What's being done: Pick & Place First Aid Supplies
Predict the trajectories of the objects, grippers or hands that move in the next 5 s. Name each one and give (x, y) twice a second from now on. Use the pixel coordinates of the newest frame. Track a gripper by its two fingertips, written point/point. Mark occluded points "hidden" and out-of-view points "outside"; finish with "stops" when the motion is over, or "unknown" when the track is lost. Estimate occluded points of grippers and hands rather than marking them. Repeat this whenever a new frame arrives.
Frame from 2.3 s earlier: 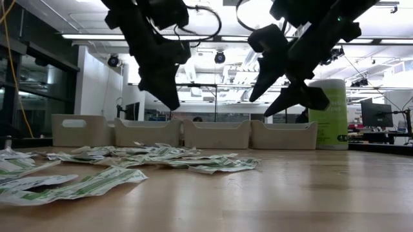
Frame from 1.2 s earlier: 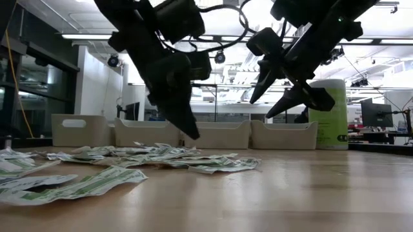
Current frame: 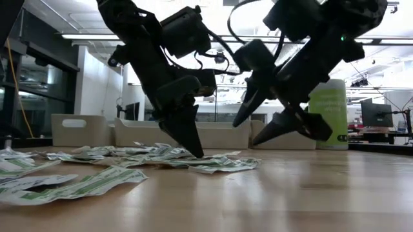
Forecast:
green and white bandage packet: (216, 156) (216, 156) (215, 155) (213, 156) (220, 151) (249, 125) (277, 101) (279, 116) (276, 127) (277, 130) hidden
robot's left gripper: (196, 164)/(196, 164) (197, 164)/(197, 164) (197, 164)/(197, 164) (197, 164)/(197, 164) (180, 131)/(182, 129) (176, 110)/(178, 108) (181, 108)/(184, 105) (180, 108)/(184, 105) (157, 96)/(161, 93) (144, 77)/(147, 69) (134, 75)/(137, 67)
robot's right gripper: (235, 128)/(251, 144) (227, 144)/(244, 159) (226, 147)/(237, 158) (232, 153)/(232, 154) (236, 156)/(236, 156) (264, 109)/(264, 109) (286, 87)/(286, 87) (283, 108)/(283, 108) (280, 119)/(280, 119) (283, 123)/(287, 125) (282, 110)/(294, 115)

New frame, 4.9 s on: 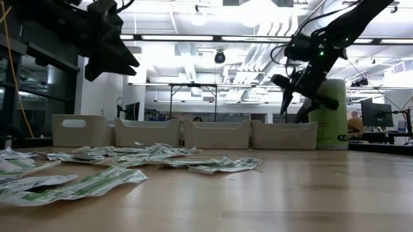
green and white bandage packet: (225, 166) (225, 166) (225, 166) (225, 166) (225, 166) (225, 166) (225, 166) (225, 166) (221, 164) (216, 163) (236, 156)
robot's left gripper: (136, 73)/(139, 65) (134, 75)/(135, 67) (132, 75)/(133, 66) (127, 77)/(126, 68) (122, 81)/(121, 72) (119, 83)/(119, 74) stops
robot's right gripper: (282, 115)/(294, 120) (272, 84)/(282, 93) (268, 69)/(277, 84) (255, 99)/(264, 118) (246, 134)/(258, 155) (242, 139)/(257, 160) (244, 139)/(260, 162) (237, 148)/(257, 173) (242, 154)/(259, 175) (251, 165)/(253, 168) (262, 160)/(262, 160)

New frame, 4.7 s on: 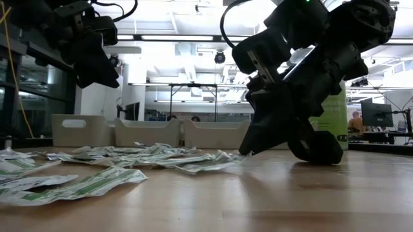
green and white bandage packet: (214, 163) (250, 151) (275, 85) (286, 90) hidden hidden hidden hidden hidden hidden hidden
robot's left gripper: (118, 85)/(117, 77) (118, 85)/(117, 77) (118, 85)/(117, 77) (121, 87)/(122, 79) (125, 85)/(128, 78) (125, 86)/(128, 78) (140, 86)/(144, 78) (141, 98)/(145, 90) (142, 98)/(147, 90) stops
robot's right gripper: (251, 166)/(252, 167) (272, 136)/(272, 136) (292, 79)/(292, 79) (300, 80)/(300, 80) (286, 103)/(286, 103) (282, 114)/(284, 114) (268, 108)/(277, 113) (261, 87)/(268, 95) (273, 68)/(277, 76) (281, 69)/(283, 82) (298, 69)/(298, 84)

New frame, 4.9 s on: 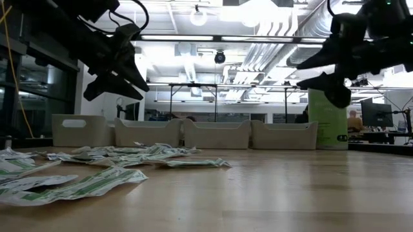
small white first aid packet: (166, 147) (166, 147) (166, 147) (166, 147) (166, 147) (166, 147) (167, 146) (168, 146) (174, 141) (194, 114) (205, 97)
robot's left gripper: (143, 98)/(149, 90) (156, 102)/(162, 95) (153, 119)/(165, 115) (158, 133)/(171, 127) (154, 144)/(168, 139) (160, 150)/(173, 144) (161, 150)/(175, 144) (163, 149)/(172, 145) (169, 147)/(169, 147) (185, 119)/(185, 119) (206, 87)/(206, 87)

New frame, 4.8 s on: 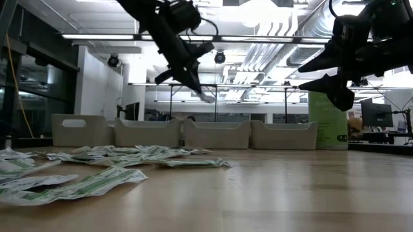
small white first aid packet: (192, 149) (192, 149) (192, 149) (192, 149) (192, 149) (192, 149) (192, 149) (192, 149) (191, 149) (193, 142) (194, 123)
robot's left gripper: (201, 93)/(201, 93) (209, 103)/(209, 103) (206, 116)/(206, 116) (199, 121)/(203, 119) (211, 109)/(213, 105) (207, 118)/(205, 118) (201, 138)/(197, 140) (199, 147)/(196, 149) (193, 154)/(191, 155) (198, 145)/(198, 145) (197, 118)/(197, 118)
robot's right gripper: (299, 71)/(299, 86) (298, 73)/(298, 87) (298, 75)/(299, 89) (298, 75)/(299, 89) (298, 75)/(299, 90) (299, 78)/(300, 92) stops

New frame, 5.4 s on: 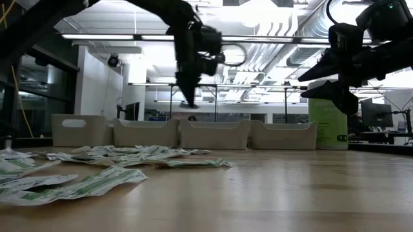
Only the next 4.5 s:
small white first aid packet: (189, 106) (163, 108) (155, 114) (153, 118) hidden hidden hidden hidden hidden hidden
robot's left gripper: (190, 107)/(190, 107) (162, 110)/(162, 110) (154, 118)/(154, 118) (152, 119)/(152, 119) (146, 116)/(147, 114) (155, 105)/(154, 102) (145, 116)/(144, 114) (149, 140)/(147, 139) (152, 142)/(147, 142) (156, 141)/(151, 142)
robot's right gripper: (298, 80)/(301, 94) (299, 81)/(301, 94) (299, 81)/(301, 94) (299, 80)/(301, 94) (299, 81)/(301, 94) (300, 82)/(302, 96) (300, 82)/(302, 96) (301, 84)/(303, 98) (303, 87)/(304, 100) (305, 92)/(307, 105)

